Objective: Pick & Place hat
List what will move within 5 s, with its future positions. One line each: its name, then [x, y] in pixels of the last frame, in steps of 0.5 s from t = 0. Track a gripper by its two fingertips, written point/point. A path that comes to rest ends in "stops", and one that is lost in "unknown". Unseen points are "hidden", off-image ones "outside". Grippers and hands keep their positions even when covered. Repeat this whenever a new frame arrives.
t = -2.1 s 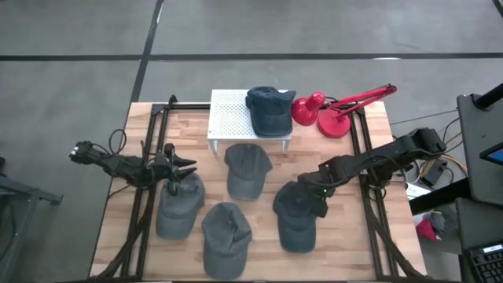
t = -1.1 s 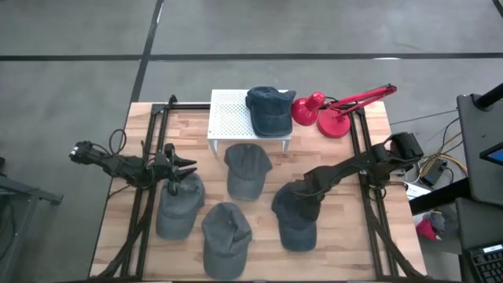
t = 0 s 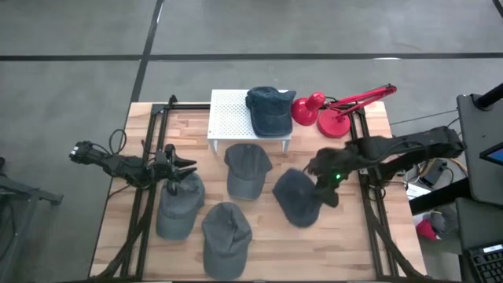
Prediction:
navy blue baseball cap: [298, 197] [287, 170] [281, 147] [279, 122] [278, 102] [276, 97] [275, 100] stops
robot's right gripper: [312, 197]/[312, 197] [305, 170]/[305, 170] [301, 143]/[301, 143] [298, 118]/[298, 118] [300, 92]/[300, 92] [292, 89]/[292, 89] [289, 90]/[289, 90] [286, 85]/[285, 85] [287, 86]/[287, 82] [290, 85]/[291, 79] [295, 78]/[295, 72]

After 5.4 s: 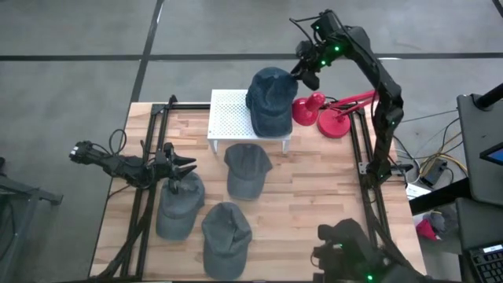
robot's left gripper: [195, 160]/[196, 166] [195, 160]/[196, 166] [195, 160]/[196, 166] [196, 161]/[196, 166] [196, 161]/[196, 166] [196, 161]/[196, 165] [195, 161]/[196, 165] [193, 158]/[194, 163] [197, 163]/[198, 168] [201, 172]/[202, 178] [195, 188]/[198, 192]
robot's right gripper: [291, 79]/[291, 75] [288, 85]/[288, 82] [297, 78]/[297, 76] [307, 92]/[306, 90] [317, 116]/[316, 115] [318, 132]/[318, 131] [321, 128]/[321, 127] [318, 124]/[318, 124] [317, 127]/[318, 126] [323, 130]/[323, 129] [325, 132]/[325, 131]

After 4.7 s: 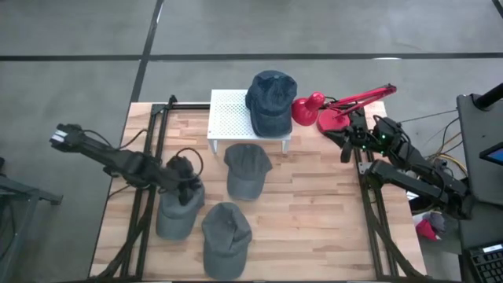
robot's left gripper: [201, 181]/[203, 186] [189, 188]/[192, 191] [176, 194]/[181, 197] [166, 194]/[171, 197] [165, 193]/[170, 196] [167, 190]/[172, 193] [165, 189]/[175, 194] [164, 189]/[176, 193] [162, 200]/[173, 205] [165, 215]/[176, 219] [176, 217]/[186, 220]

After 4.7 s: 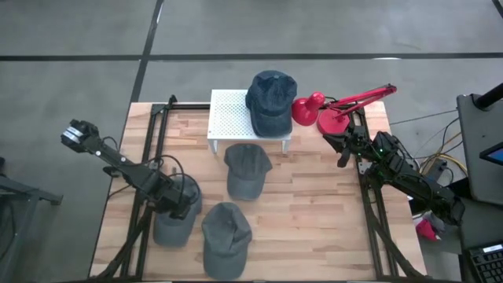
gray baseball cap: [177, 211] [177, 211] [177, 211] [176, 208] [185, 195] [192, 172] [200, 135] [212, 111] [219, 110] [226, 109] [227, 110]
robot's left gripper: [166, 216]/[177, 220] [184, 216]/[194, 220] [188, 211]/[197, 216] [194, 212]/[198, 215] [202, 200]/[202, 200] [203, 172]/[203, 172] [212, 130]/[212, 130] [227, 102]/[227, 102] [237, 103]/[237, 103] [242, 104]/[242, 104] [242, 104]/[243, 105]

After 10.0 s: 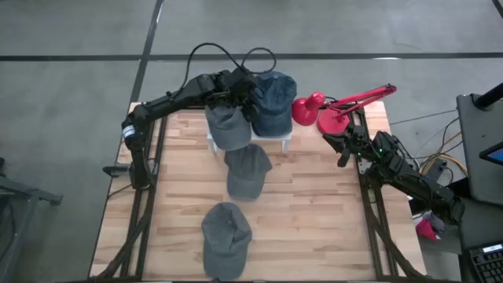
robot's left gripper: [243, 89]/[252, 100] [242, 89]/[251, 99] [210, 101]/[221, 109] [191, 110]/[204, 114] [197, 107]/[210, 109] [204, 104]/[216, 106] [206, 100]/[218, 103] [206, 98]/[218, 101] [207, 96]/[219, 101] [211, 92]/[223, 98] [210, 121]/[222, 126]

